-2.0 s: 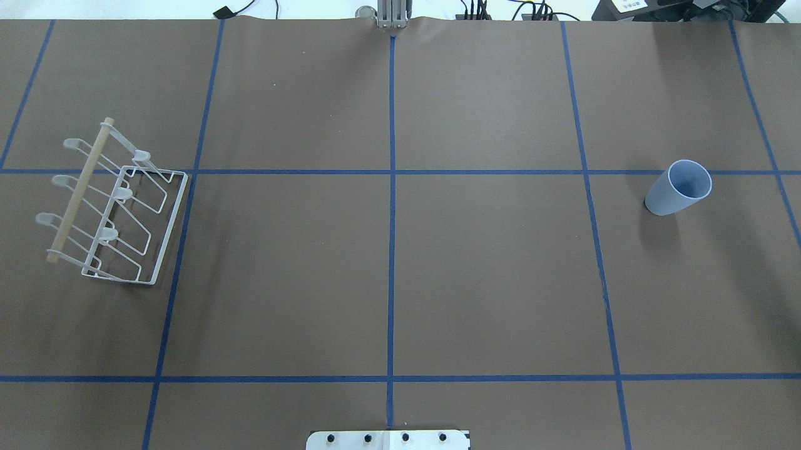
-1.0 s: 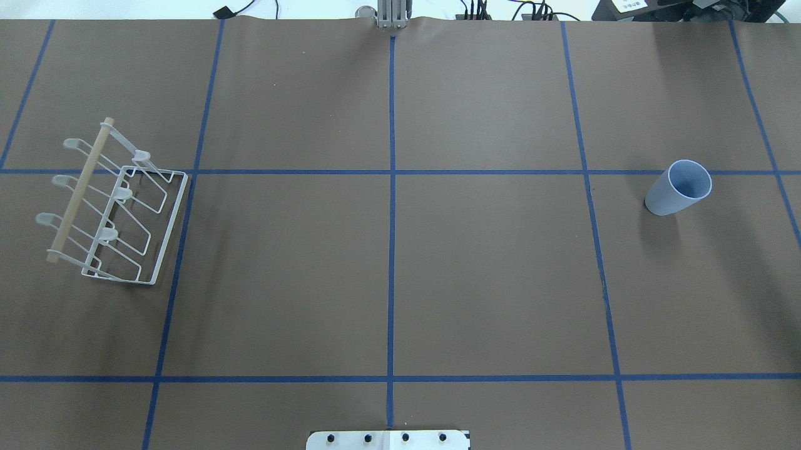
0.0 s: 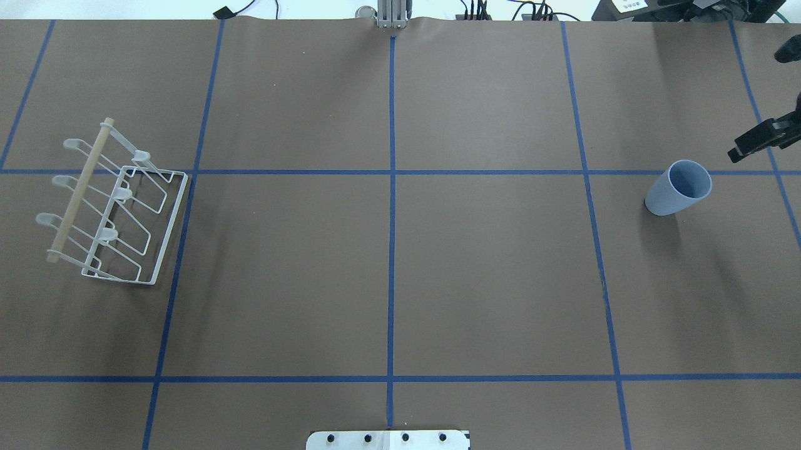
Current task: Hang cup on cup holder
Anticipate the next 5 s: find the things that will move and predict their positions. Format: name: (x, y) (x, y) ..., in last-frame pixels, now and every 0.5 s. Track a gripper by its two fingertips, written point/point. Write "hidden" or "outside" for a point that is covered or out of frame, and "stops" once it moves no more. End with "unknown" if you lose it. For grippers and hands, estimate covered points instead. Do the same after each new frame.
light blue cup: (678, 188) (678, 188) (678, 188) (678, 188) (678, 188) (661, 180) (601, 157) (526, 144) (481, 173) (454, 213) (440, 202)
robot's left gripper: outside outside outside outside outside outside outside outside (59, 90)/(80, 61) (203, 126)/(209, 79) (317, 170)/(316, 106)
robot's right gripper: (735, 155)/(778, 142) (689, 168)/(731, 157) (675, 167)/(716, 158) (674, 179)/(713, 172) (681, 192)/(703, 189) (684, 185)/(686, 185) (630, 153)/(632, 153) (543, 151)/(544, 152) (496, 183)/(497, 184) (471, 224)/(471, 224) (457, 213)/(457, 214)

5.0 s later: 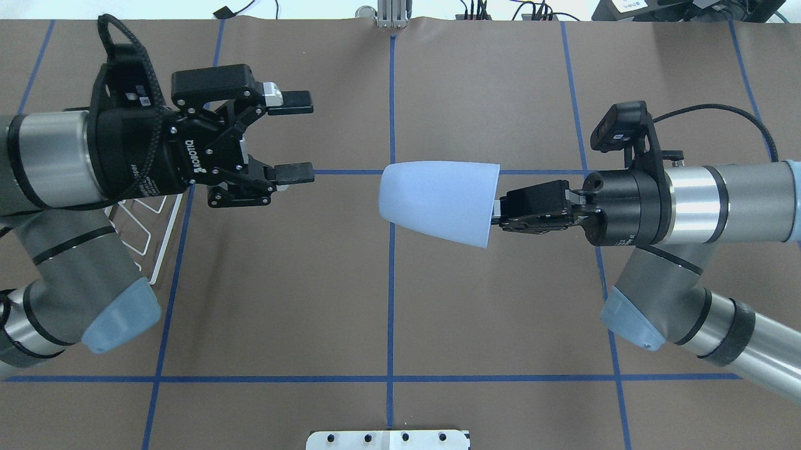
light blue cup: (439, 201) (443, 211) (447, 216) (442, 220) (438, 228) (439, 228) (441, 227) (444, 222) (433, 217) (367, 160) (285, 109)
robot's left gripper: (311, 169)/(310, 106) (353, 195)/(353, 128) (367, 222)/(371, 158) (383, 239)/(389, 175) (397, 240)/(402, 177) (406, 242)/(411, 185) (407, 242)/(411, 193) (404, 245)/(408, 196) (392, 246)/(398, 201) (333, 181)/(342, 137) (249, 125)/(271, 86)
robot's right gripper: (457, 213)/(457, 214) (455, 221)/(455, 222) (458, 226)/(457, 227) (455, 229)/(454, 230) (450, 237)/(450, 238) (449, 241)/(449, 242) (449, 233)/(448, 234) (461, 219)/(454, 232) (503, 169)/(492, 190) (557, 98)/(555, 112) (613, 48)/(630, 63)

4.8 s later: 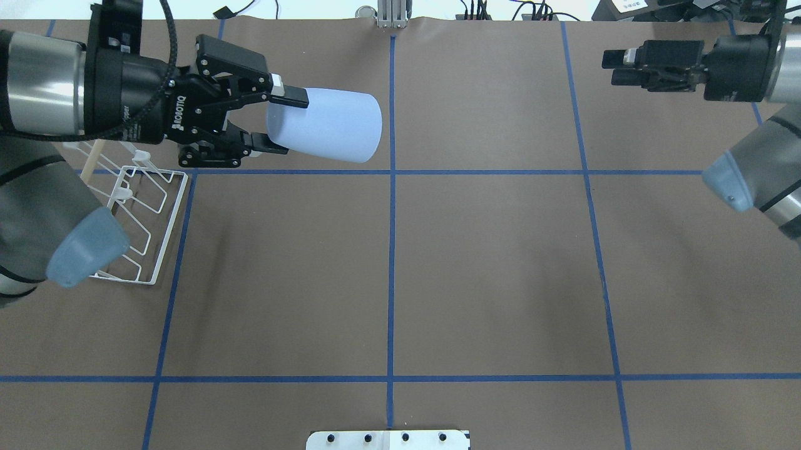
light blue cup: (325, 124) (212, 82) (126, 41) (98, 38) (78, 37) (86, 94) (98, 111) (111, 124) (124, 136) (128, 139) (134, 143)
robot's left gripper: (286, 142)/(303, 101) (176, 94)/(202, 57) (81, 49)/(105, 12) (54, 43)/(81, 14) (34, 39)/(66, 20) (45, 90)/(85, 80) (55, 129)/(100, 125) (81, 133)/(125, 130) (87, 131)/(130, 129) (94, 130)/(135, 127) (96, 129)/(141, 126)
robot's right gripper: (595, 60)/(604, 76) (654, 34)/(680, 48) (702, 18)/(743, 18) (739, 63)/(786, 54) (761, 84)/outside (761, 96)/outside (763, 108)/outside stops

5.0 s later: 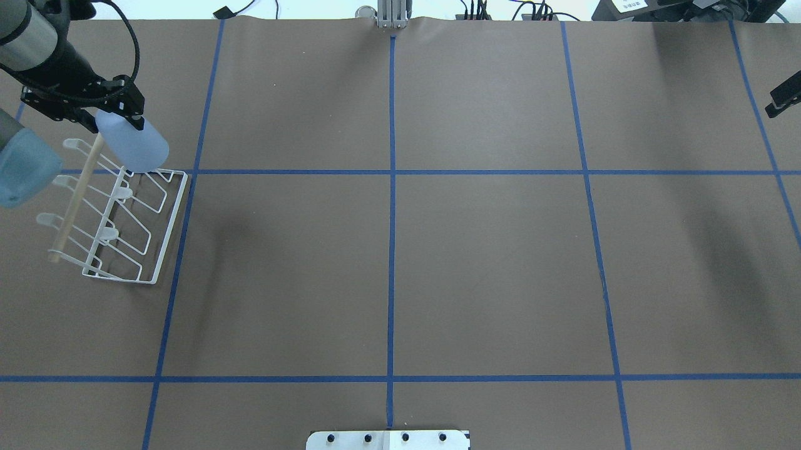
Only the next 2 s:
light blue cup: (133, 141) (156, 163) stops
robot's left gripper: (98, 129)/(140, 127) (85, 130)/(138, 127) outside/(33, 110) outside outside
robot's right gripper: (764, 111)/outside (758, 112)/outside (758, 123)/outside (788, 130)/outside outside

